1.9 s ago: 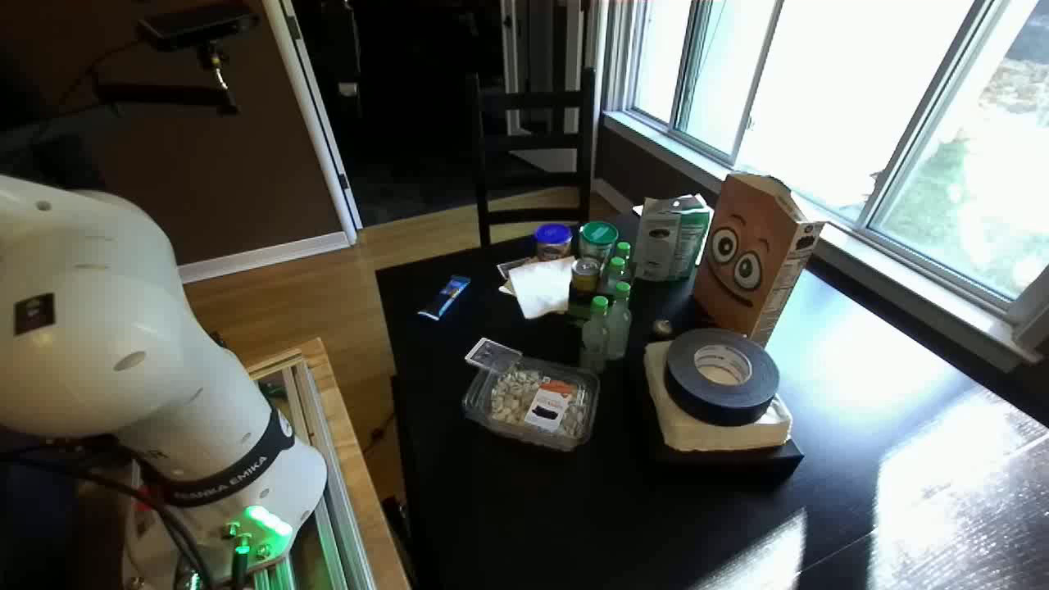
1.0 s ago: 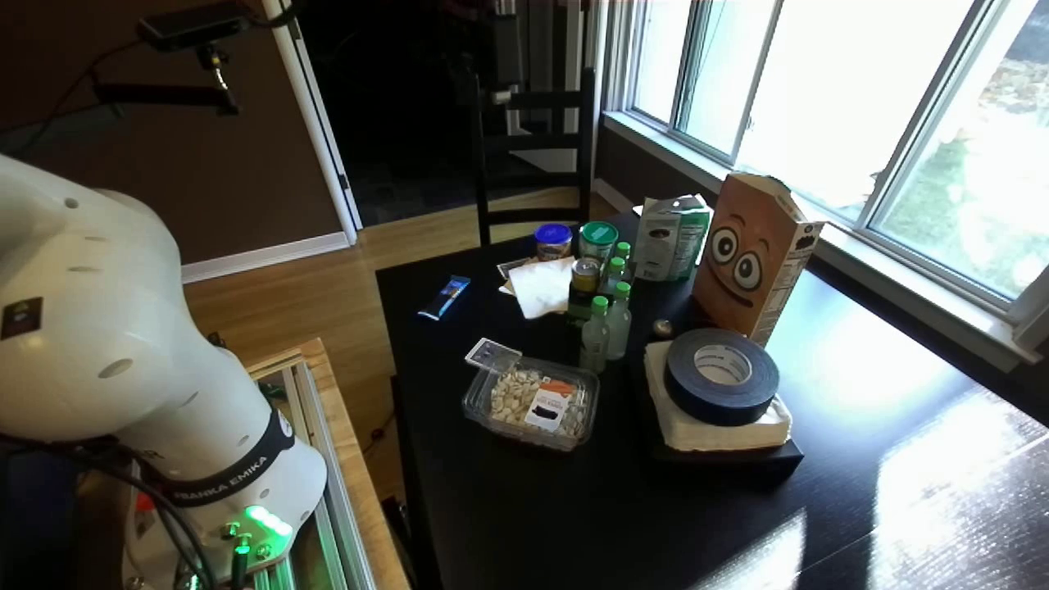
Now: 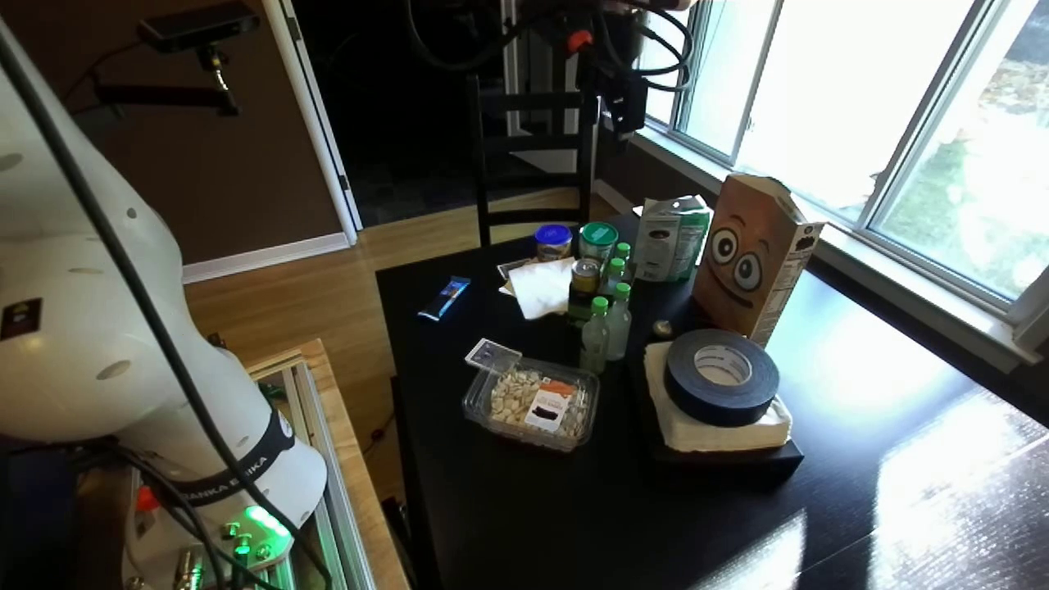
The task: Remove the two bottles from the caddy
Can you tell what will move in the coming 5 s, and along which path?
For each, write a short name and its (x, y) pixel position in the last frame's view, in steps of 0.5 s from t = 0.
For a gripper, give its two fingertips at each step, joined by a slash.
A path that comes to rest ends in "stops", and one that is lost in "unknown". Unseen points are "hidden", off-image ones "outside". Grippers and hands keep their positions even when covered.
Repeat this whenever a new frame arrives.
small clear bottle with green cap: (613, 292) (613, 292) (613, 292) (613, 292) (613, 292) (613, 292) (613, 292) (613, 292) (613, 292) (613, 292) (620, 267)
gripper: (621, 153)/(595, 126) (643, 232)/(632, 198) (613, 235)/(605, 202) (605, 252)/(605, 222) (597, 261)/(607, 233) (609, 275)/(618, 248) (617, 279)/(624, 255) (616, 282)/(621, 265) (614, 278)/(618, 264) (615, 277)/(618, 268) (616, 261)/(618, 253)

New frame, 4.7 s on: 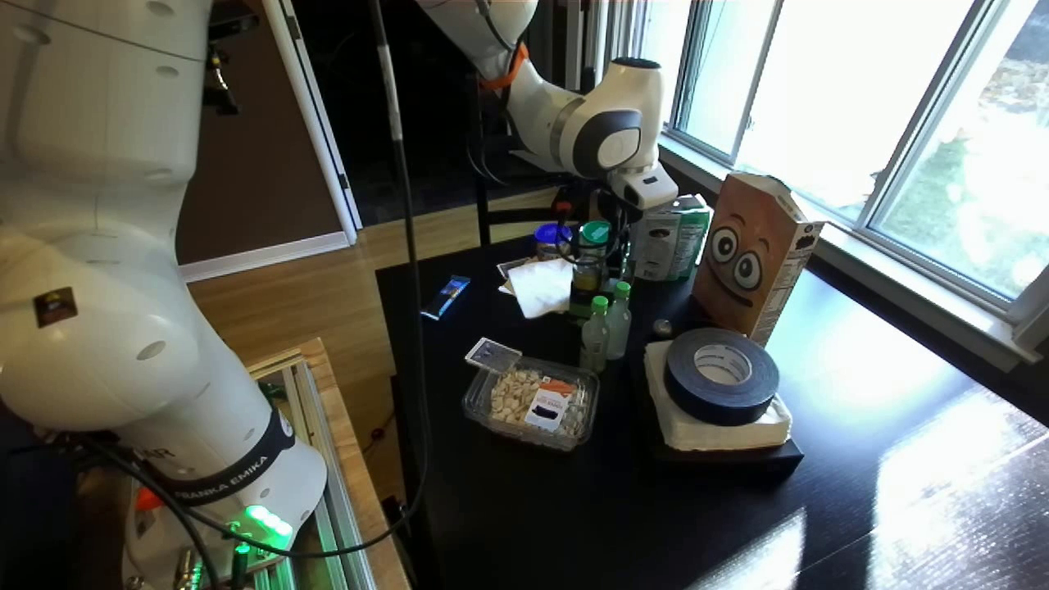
small clear bottle with green cap: (613, 292) (623, 255) (639, 224) (666, 223) (675, 248) (662, 267) (656, 275) stops
gripper: (615, 276)/(617, 268) (619, 245)/(620, 236) (647, 188)/(647, 180) (680, 189)/(679, 180) (680, 226)/(677, 217) (671, 248)/(668, 239) (664, 256)/(660, 248) (669, 255)/(663, 240) (660, 237)/(649, 213) (631, 247)/(631, 222) (620, 263)/(626, 237)

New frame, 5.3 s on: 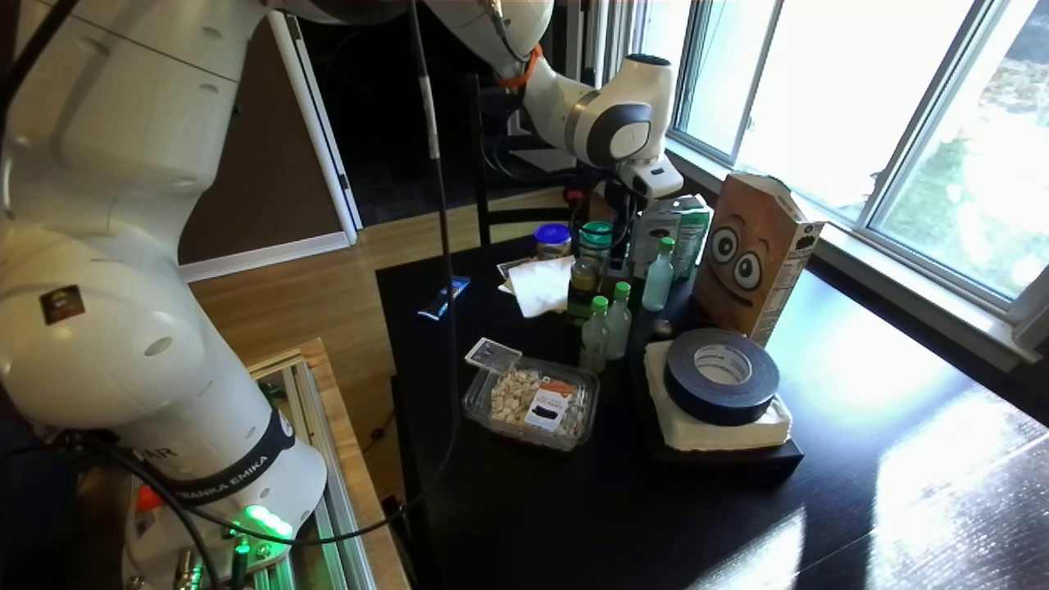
small labelled bottle with green cap: (618, 277) (618, 277) (614, 267) (607, 218) (596, 176) (608, 204) (608, 225) (606, 237) stops
gripper: (617, 268)/(622, 245) (620, 265)/(622, 255) (619, 254)/(620, 246) (612, 193)/(611, 186) (598, 145)/(596, 138) (614, 179)/(610, 173) (613, 210)/(609, 204) (614, 224)/(610, 217) (612, 230)/(608, 222) (619, 212)/(608, 193) (599, 164)/(583, 146)

